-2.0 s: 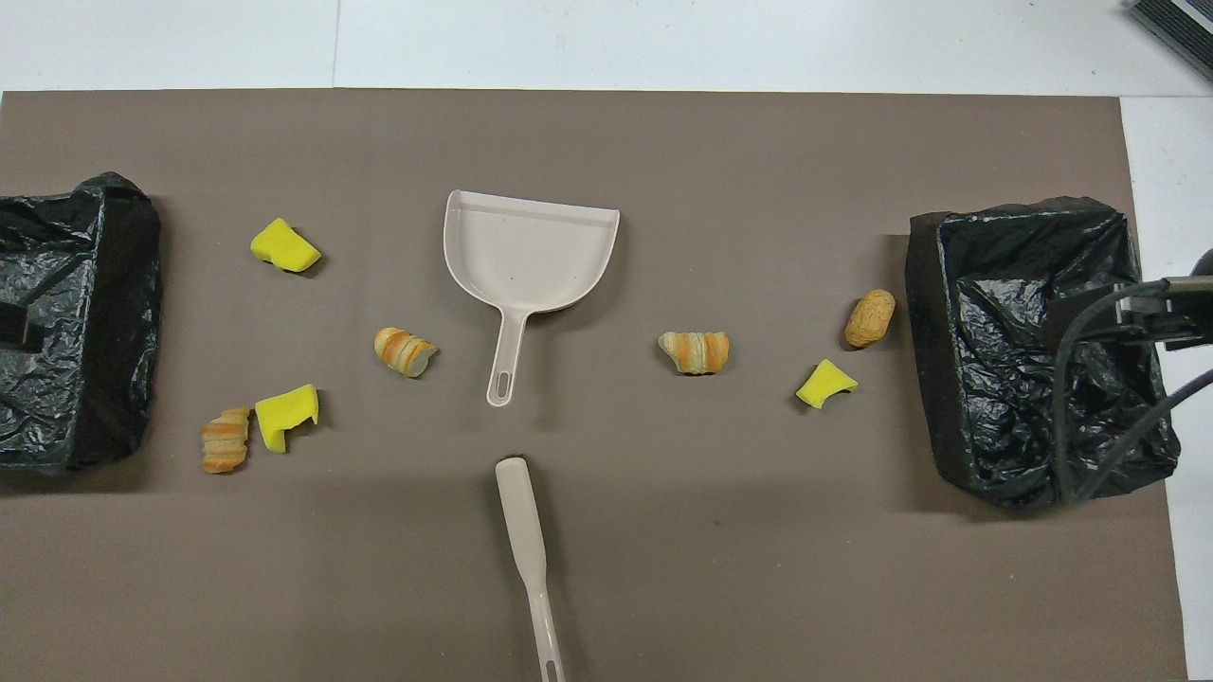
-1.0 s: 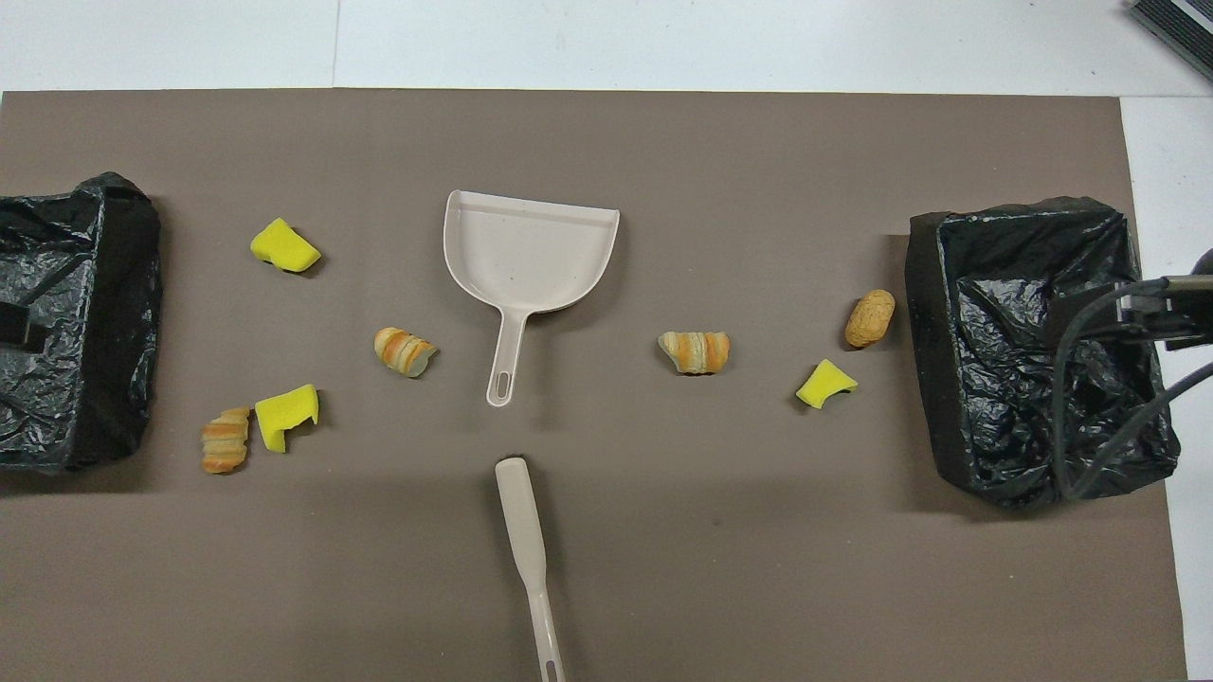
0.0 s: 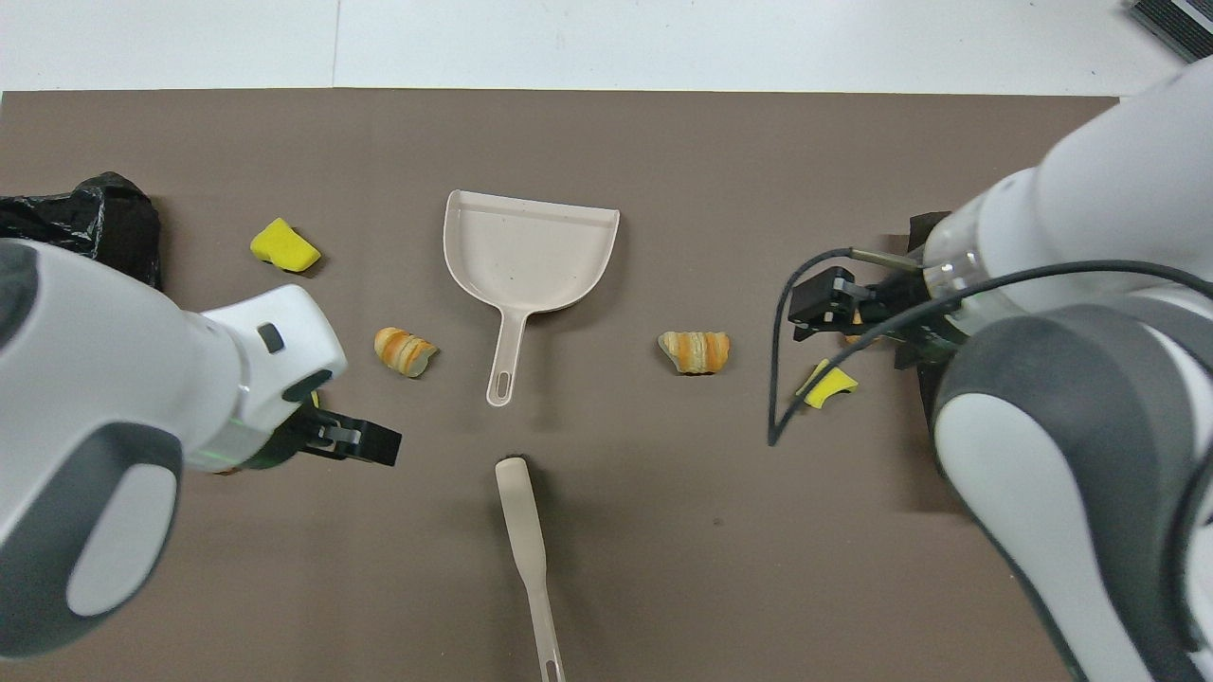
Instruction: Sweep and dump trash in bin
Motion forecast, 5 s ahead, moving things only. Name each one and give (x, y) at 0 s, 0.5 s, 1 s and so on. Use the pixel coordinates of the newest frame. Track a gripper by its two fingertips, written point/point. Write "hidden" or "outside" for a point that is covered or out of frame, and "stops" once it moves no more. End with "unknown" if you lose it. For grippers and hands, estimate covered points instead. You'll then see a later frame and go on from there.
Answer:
beige dustpan: (529, 269) (529, 269) (529, 269) (529, 269) (529, 269) (529, 269) (529, 269) (553, 274) (542, 275) (540, 258) (543, 295)
beige hand brush: (529, 565) (529, 565) (529, 565) (529, 565) (517, 560) (411, 505) (282, 440) (256, 428) (231, 397) (206, 358) (198, 328)
robot's left gripper: (386, 452)/(298, 436) (526, 562)/(446, 553) (573, 620)/(500, 618) (558, 607)/(527, 607) (541, 605)/(521, 605) (417, 547)/(395, 544) (267, 472)/(246, 467) (246, 469)/(225, 463) (229, 448)/(207, 441) (191, 390)/(169, 384) (191, 381)/(170, 375)
robot's right gripper: (887, 354)/(795, 328) (761, 329)/(687, 292) (688, 333)/(622, 289) (664, 335)/(600, 288) (624, 327)/(564, 278) (585, 343)/(524, 299) (549, 384)/(483, 359) (529, 379)/(501, 370) (534, 361)/(508, 359) (614, 313)/(591, 327) (643, 318)/(630, 340)

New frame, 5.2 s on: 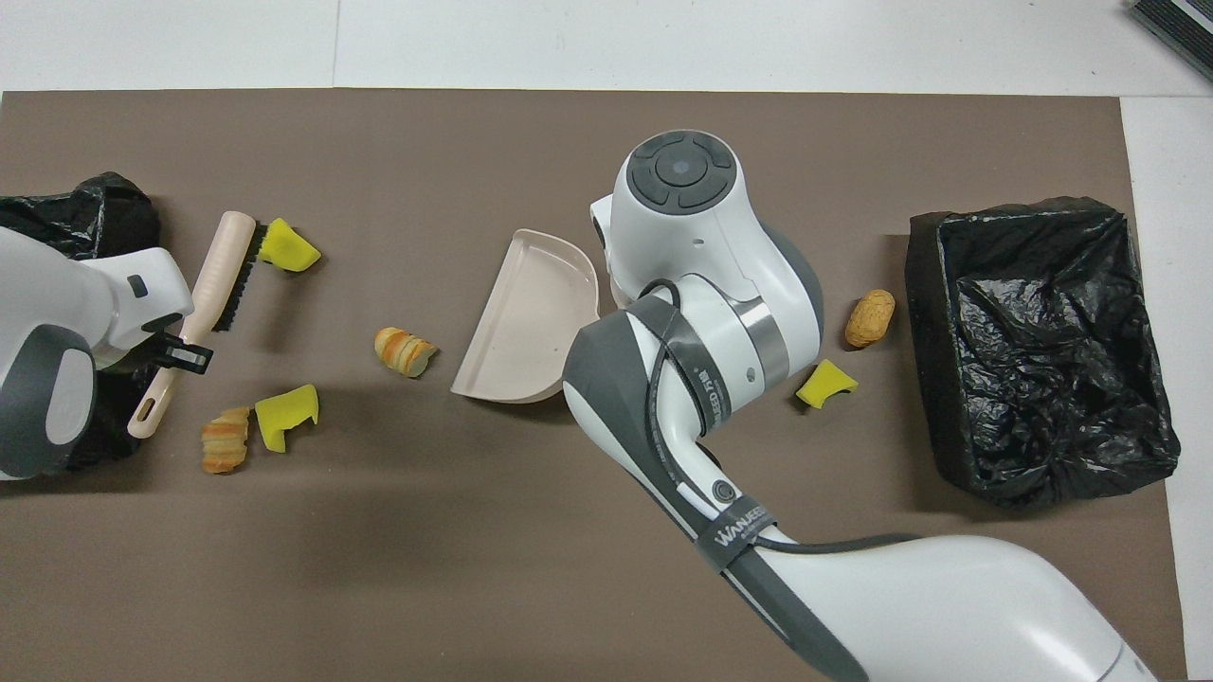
beige dustpan: (544, 324) (561, 363) (596, 350) (604, 345) (604, 343) (601, 341) (601, 339) (601, 339) (601, 339) (596, 344) (583, 361)
beige hand brush: (199, 318) (230, 292) (343, 326) (435, 369) (508, 412) (400, 434) (267, 462) (207, 507) (253, 501) (362, 471) (457, 463)
yellow sponge piece: (284, 244) (284, 244) (388, 275) (479, 309) (557, 341) (512, 349) (512, 349) (512, 349) (512, 349) (510, 351) (533, 352)
notched yellow-green sponge piece: (286, 413) (286, 413) (286, 413) (286, 413) (286, 413) hidden hidden (286, 413) (319, 411) (414, 411) (510, 421)
striped croissant: (404, 350) (404, 350) (407, 352) hidden hidden (487, 428) (487, 428) (487, 428) (487, 428) (490, 439) (507, 465)
striped croissant: (225, 439) (225, 439) (225, 439) (225, 439) (225, 439) hidden hidden (227, 439) (268, 424) (374, 398) (476, 382)
robot's left gripper: (192, 357)/(171, 351) (224, 331)/(205, 324) (338, 357)/(320, 350) (475, 428)/(457, 423) (521, 449)/(501, 448) (414, 453)/(393, 462) (289, 483)/(269, 497) (228, 537)/(208, 551) (267, 525)/(247, 535) (390, 497)/(372, 505) (481, 493)/(463, 500)
robot's right gripper: (655, 335)/(646, 359) (669, 366)/(663, 392) (713, 357)/(707, 381) (718, 351)/(714, 375) (717, 351)/(712, 375) (714, 348)/(709, 373) (713, 347)/(708, 371) (712, 347)/(708, 372) (712, 347)/(708, 372) (708, 349)/(704, 374) (698, 356)/(695, 381)

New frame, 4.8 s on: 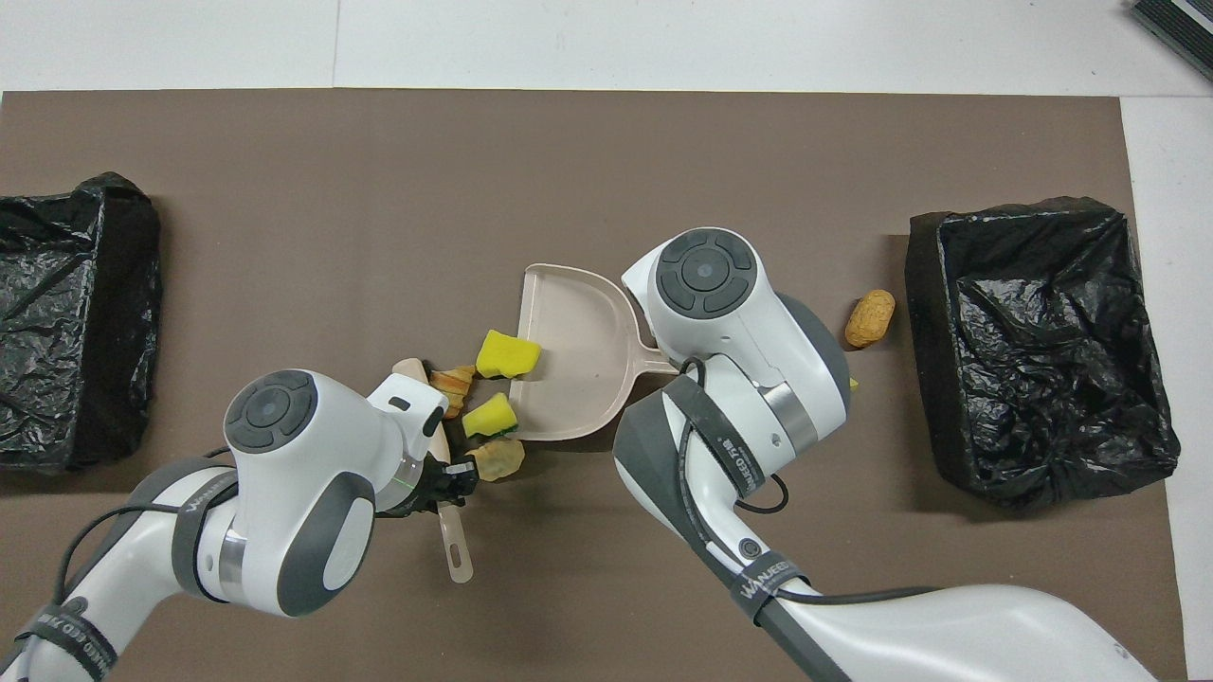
beige dustpan: (588, 354) (578, 369) (578, 369) (609, 348) (653, 375) (682, 440) (688, 475) (679, 479) (666, 465) (659, 453) (668, 408)
beige hand brush: (434, 466) (493, 451) (531, 417) (521, 402) (505, 427) (514, 478) (544, 513) (584, 525) (626, 524) (584, 497) (516, 454)
yellow sponge piece: (506, 354) (570, 348) (590, 344) (621, 321) (665, 343) (689, 404) (689, 438) (682, 443) (679, 427) (667, 409) (680, 367)
notched yellow-green sponge piece: (489, 417) (545, 421) (587, 399) (624, 373) (672, 399) (701, 460) (705, 492) (701, 496) (694, 476) (682, 458) (692, 418)
striped croissant: (495, 458) (531, 476) (569, 490) (582, 494) (582, 494) (582, 494) (587, 496) (604, 499) (657, 502) (647, 496) (648, 456)
striped croissant: (451, 390) (513, 368) (547, 349) (577, 323) (618, 351) (645, 414) (649, 448) (643, 454) (647, 447) (638, 439) (646, 397)
robot's left gripper: (455, 494)/(437, 501) (526, 488)/(508, 494) (575, 451)/(557, 457) (532, 423)/(512, 430) (523, 458)/(503, 465) (530, 506)/(510, 513) (563, 546)/(544, 552) (604, 555)/(586, 560) (654, 559)/(635, 563) (611, 533)/(590, 539) (504, 449)/(482, 456)
robot's right gripper: (702, 352)/(699, 376) (692, 368)/(690, 393) (696, 368)/(695, 393) (718, 346)/(715, 371) (793, 361)/(792, 389) (807, 422)/(809, 450) (817, 461)/(820, 489) (801, 455)/(804, 482) (787, 448)/(789, 474) (780, 438)/(781, 464) (788, 406)/(788, 433)

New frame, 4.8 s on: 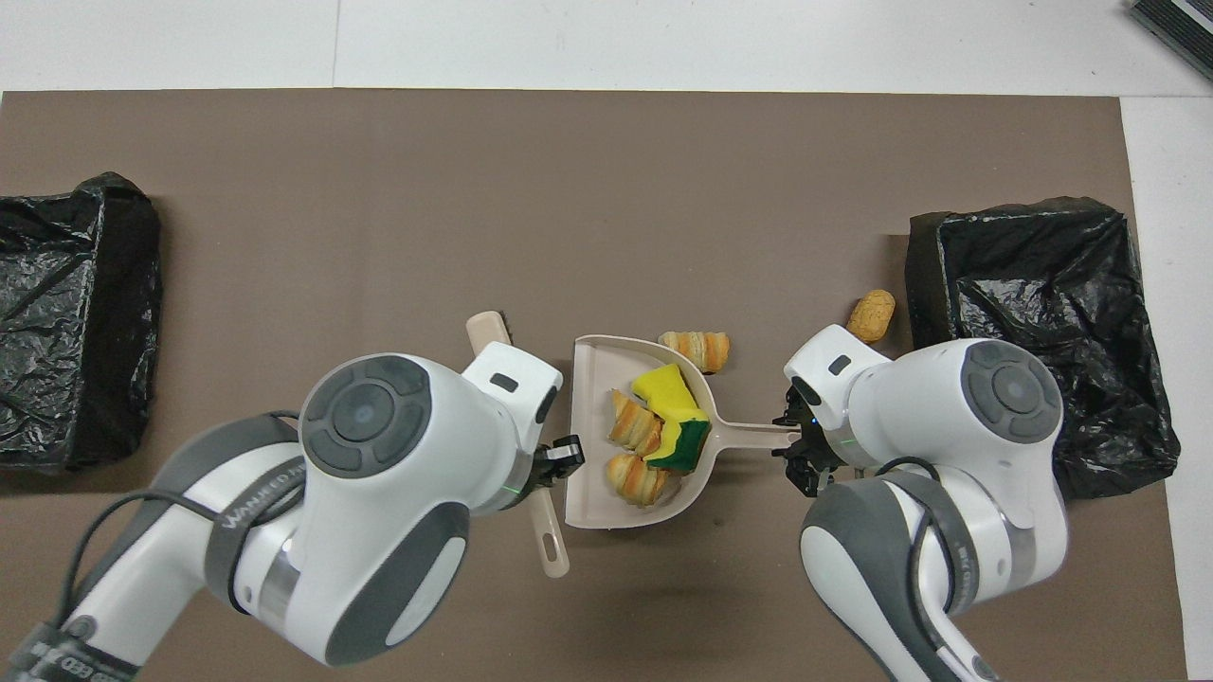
beige dustpan: (654, 434) (694, 357) (765, 291) (948, 309) (1102, 331) (1168, 348) (1182, 344) (1167, 325) (1155, 317) (1023, 279) (868, 257)
beige hand brush: (521, 439) (505, 482) (513, 541) (522, 563) stops
yellow sponge piece: (665, 392) (709, 318) (784, 253) (958, 266) (1109, 282) (1177, 294) (1129, 294) (1042, 287) stops
notched yellow-green sponge piece: (677, 441) (721, 372) (797, 313) (980, 325) (1140, 342) (1204, 362) (1144, 360) (1042, 341) (1024, 339) stops
striped croissant: (637, 479) (671, 411) (735, 349) (919, 367) (1078, 387) (1150, 401) (1104, 412) (1003, 424) (984, 428) stops
striped croissant: (633, 422) (672, 348) (741, 283) (917, 300) (1070, 322) (1145, 339) (1096, 346) (992, 353) (980, 360) stops
robot's left gripper: (544, 472)/(523, 480) (482, 473)/(460, 478) (530, 576)/(509, 579) (545, 616)/(525, 620) (544, 615)/(524, 618) (542, 613)/(522, 616) (541, 612)/(521, 615) (557, 610)/(506, 618) (550, 562)/(473, 580) (519, 523)/(441, 543) (434, 459)/(353, 476)
robot's right gripper: (780, 423)/(780, 449) (823, 365)/(821, 393) (927, 309)/(922, 339) (1131, 300)/(1130, 331) outside outside outside outside outside outside (1012, 316)/(988, 340)

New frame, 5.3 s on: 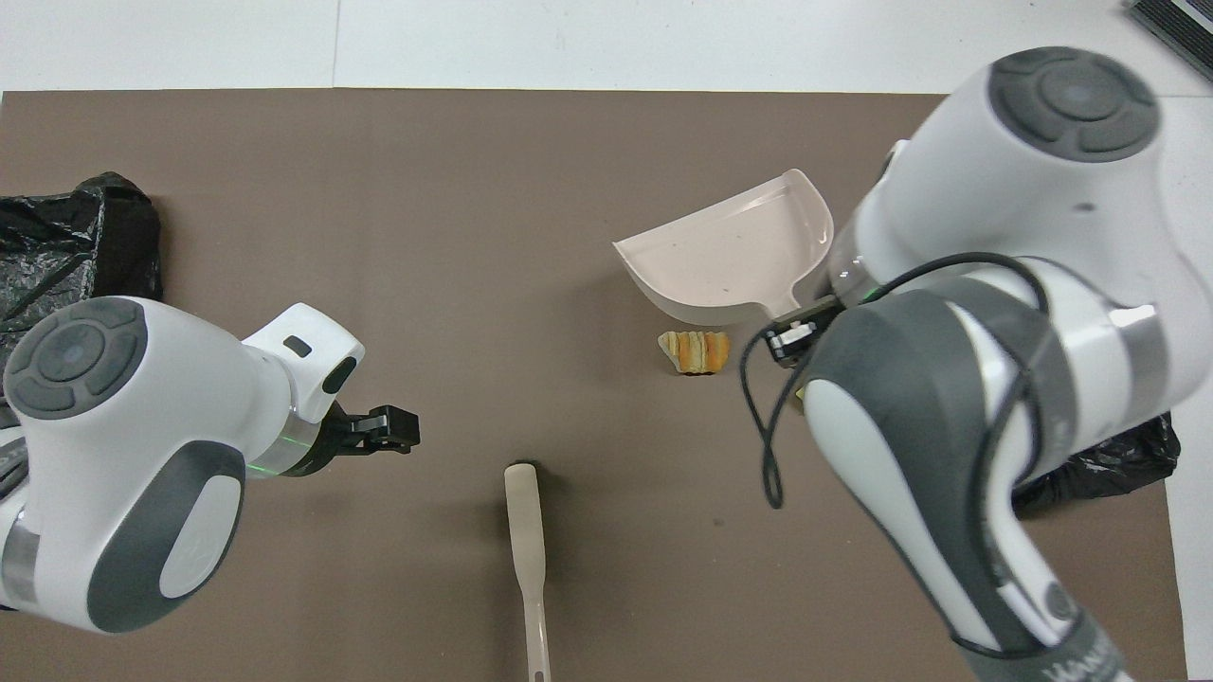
beige dustpan: (739, 263) (559, 278) (530, 277) (529, 278) (529, 278) (529, 278) (529, 278) (521, 278) (433, 239) (353, 208) (341, 223)
robot's left gripper: (402, 441)/(318, 457) (375, 439)/(289, 452) (374, 441)/(288, 452) (382, 392)/(297, 405) (488, 335)/(412, 348) (540, 345)/(468, 354) (555, 354)/(494, 361) (537, 367)/(514, 369) (448, 312)/(423, 317) (350, 296)/(326, 298) (342, 308)/(319, 309)
robot's right gripper: (830, 346)/(801, 358) (591, 360)/(563, 360) (542, 366)/(503, 361) (619, 376)/(537, 375) (694, 462)/(609, 470) (655, 529)/(574, 543) (649, 528)/(572, 542) (644, 532)/(567, 543) (592, 546)/(518, 557) (560, 618)/(483, 627) (574, 624)/(510, 626)

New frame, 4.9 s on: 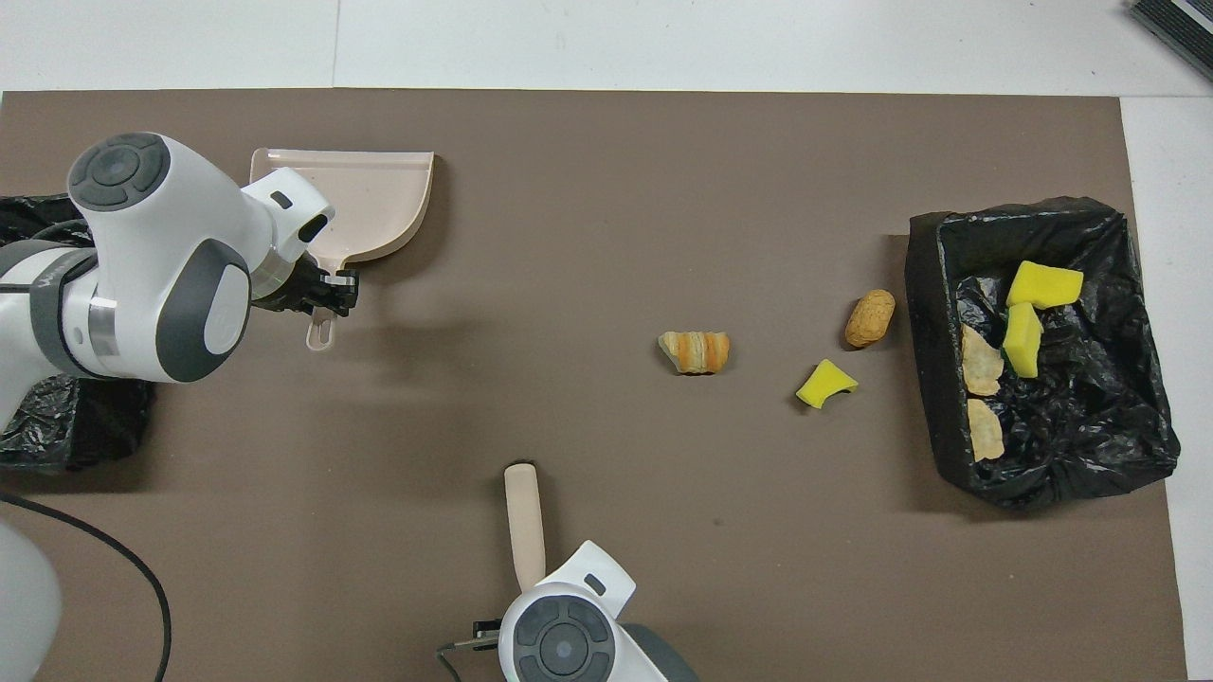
beige dustpan: (341, 222) (343, 229) (351, 231) (359, 228) (392, 233) (493, 285) (514, 312) (520, 330) (520, 340) stops
beige hand brush: (529, 570) (529, 570) (537, 574) (553, 556) (645, 473) (775, 404) (879, 398) hidden hidden hidden hidden
small brown bread roll: (870, 318) (870, 318) (870, 318) (870, 318) (870, 318) (870, 318) (870, 318) (868, 318) (848, 317) (815, 309) (792, 303)
small yellow sponge wedge: (824, 385) (824, 385) (824, 385) (824, 385) (824, 385) hidden (824, 385) (824, 385) (824, 385) (795, 382) (768, 379)
robot's left gripper: (341, 306)/(318, 307) (343, 312)/(319, 313) (336, 319)/(313, 318) (299, 322)/(277, 314) (314, 314)/(295, 301) (396, 352)/(383, 333) (407, 366)/(397, 346) (406, 371)/(399, 349) (409, 381)/(402, 359) (407, 385)/(400, 363) (396, 390)/(391, 367)
robot's right gripper: (576, 623)/(506, 629) (563, 629)/(523, 628) (549, 645)/(527, 645) (552, 633)/(530, 634) (659, 542)/(635, 544) (808, 460)/(784, 462) (903, 463)/(879, 463) (940, 460)/(915, 459) (904, 459)/(881, 457) (819, 481)/(797, 480) (733, 491)/(712, 492)

